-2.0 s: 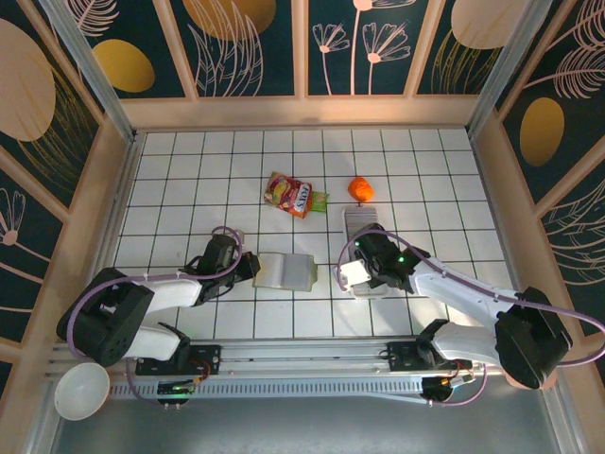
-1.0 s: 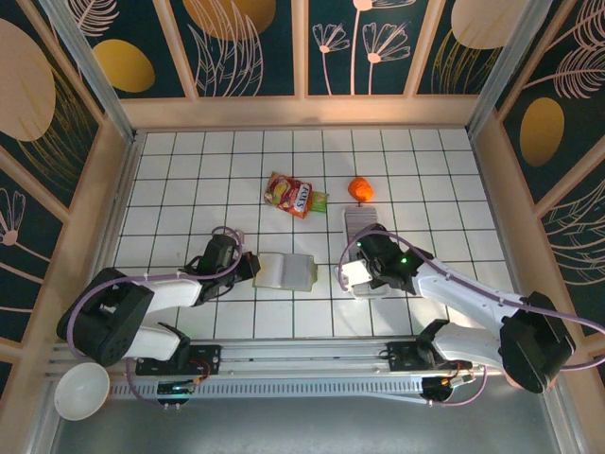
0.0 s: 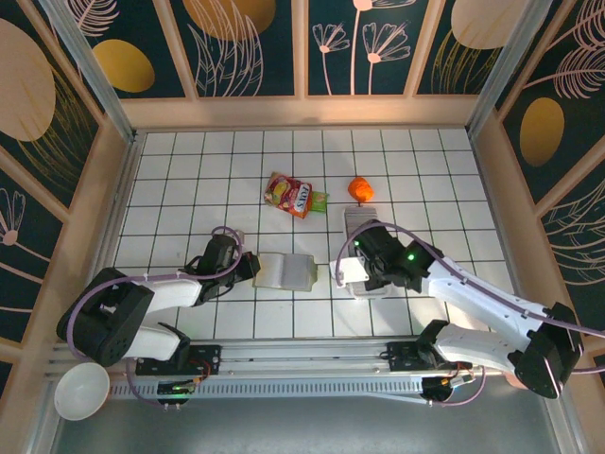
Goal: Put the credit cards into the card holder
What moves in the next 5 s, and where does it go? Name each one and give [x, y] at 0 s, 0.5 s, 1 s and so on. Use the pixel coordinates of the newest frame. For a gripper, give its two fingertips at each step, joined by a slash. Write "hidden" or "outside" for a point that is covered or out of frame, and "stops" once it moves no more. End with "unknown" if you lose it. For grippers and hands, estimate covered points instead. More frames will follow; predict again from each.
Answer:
robot's right gripper: [360, 265]/[360, 265] [320, 228]/[320, 228] [298, 248]/[298, 248] [289, 258]/[289, 258] [293, 257]/[293, 257] [291, 258]/[291, 258] [291, 262]/[291, 262] [291, 262]/[291, 262] [292, 262]/[292, 262] [290, 263]/[290, 263] [289, 268]/[289, 268]

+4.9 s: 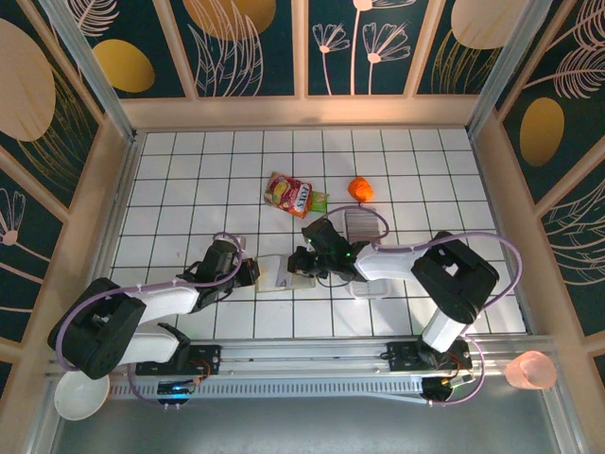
robot's right gripper: [289, 267]/[289, 267] [287, 267]/[287, 267] [286, 266]/[286, 266] [287, 268]/[287, 268] [285, 268]/[285, 268] [285, 268]/[285, 268] [283, 267]/[287, 268] [282, 265]/[290, 267] [276, 266]/[284, 267] [279, 268]/[288, 268] [276, 272]/[284, 271]

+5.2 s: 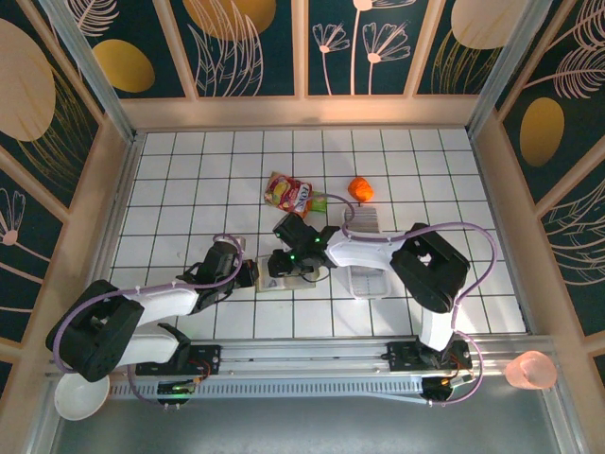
robot's left gripper: [256, 269]/[256, 269] [254, 266]/[254, 266] [256, 260]/[256, 260] [263, 268]/[263, 268] [260, 273]/[260, 273] [261, 273]/[261, 273] [261, 273]/[261, 273] [258, 266]/[258, 266] [245, 258]/[245, 258] [239, 258]/[239, 258] [231, 256]/[231, 256]
robot's right gripper: [273, 272]/[281, 272] [273, 274]/[281, 273] [276, 270]/[285, 270] [293, 274]/[305, 274] [292, 277]/[304, 277] [291, 278]/[306, 278] [284, 276]/[298, 276] [277, 275]/[291, 276] [270, 276]/[283, 277] [261, 275]/[274, 275] [252, 273]/[265, 274]

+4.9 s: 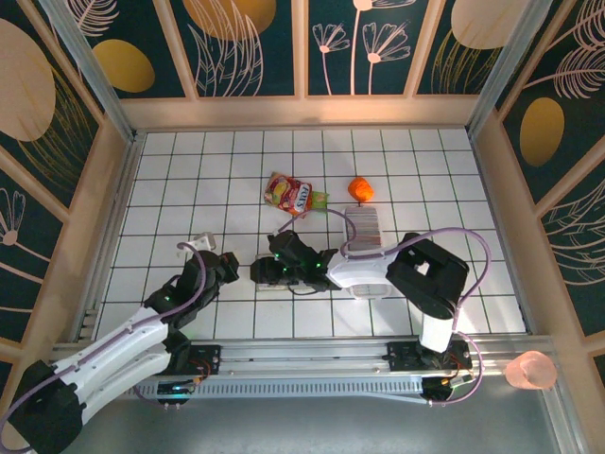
robot's left gripper: [232, 256]/[232, 256] [228, 256]/[228, 256] [232, 256]/[233, 256] [260, 263]/[261, 263] [262, 268]/[263, 267] [265, 272]/[265, 272] stops
robot's right gripper: [254, 273]/[266, 274] [237, 264]/[249, 264] [253, 226]/[264, 224] [322, 229]/[335, 208] [360, 272]/[362, 240] [371, 277]/[366, 242] [369, 275]/[362, 241] [367, 275]/[359, 243] [367, 275]/[359, 242] [368, 268]/[361, 236] [367, 267]/[361, 234]

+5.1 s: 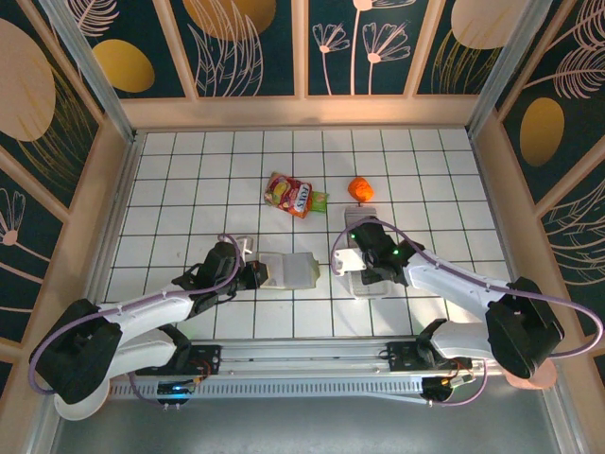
white credit card: hidden hidden hidden hidden hidden hidden hidden hidden [301, 254] [292, 265] [290, 267]
robot's left gripper: [267, 270]/[267, 270] [264, 271]/[264, 271] [261, 275]/[261, 275] [262, 274]/[262, 274] [262, 274]/[262, 274] [261, 274]/[261, 274] [261, 271]/[261, 271] [265, 254]/[265, 254] [262, 263]/[262, 263] [256, 272]/[256, 272] [256, 272]/[256, 272]
robot's right gripper: [367, 268]/[361, 235] [366, 270]/[359, 237] [364, 269]/[358, 242] [366, 267]/[362, 252] [366, 264]/[364, 255] [365, 263]/[364, 258] [358, 268]/[358, 268] [332, 240]/[332, 240] [302, 252]/[302, 252] [292, 260]/[292, 260] [292, 262]/[292, 262]

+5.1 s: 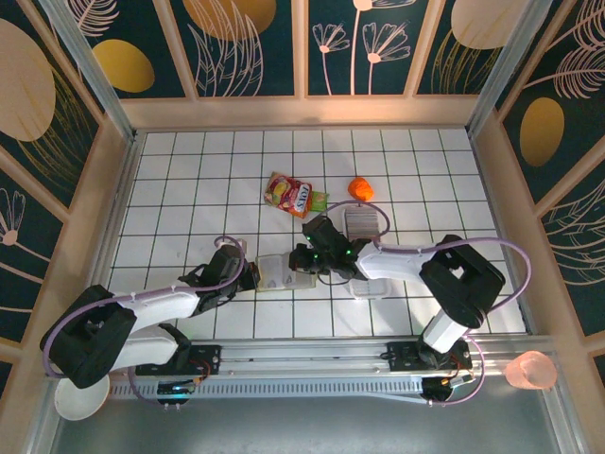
white credit card: [290, 268] [288, 270] [287, 271] [285, 271] [285, 271] [284, 271] [282, 271] [280, 271] [279, 271] [276, 271] [274, 271]
robot's right gripper: [292, 263]/[292, 263] [288, 263]/[288, 263] [290, 267]/[290, 267] [287, 269]/[287, 269] [285, 269]/[285, 269] [285, 266]/[285, 266] [282, 266]/[282, 266] [278, 264]/[287, 266] [278, 265]/[287, 266] [275, 268]/[284, 268] [276, 272]/[281, 272]

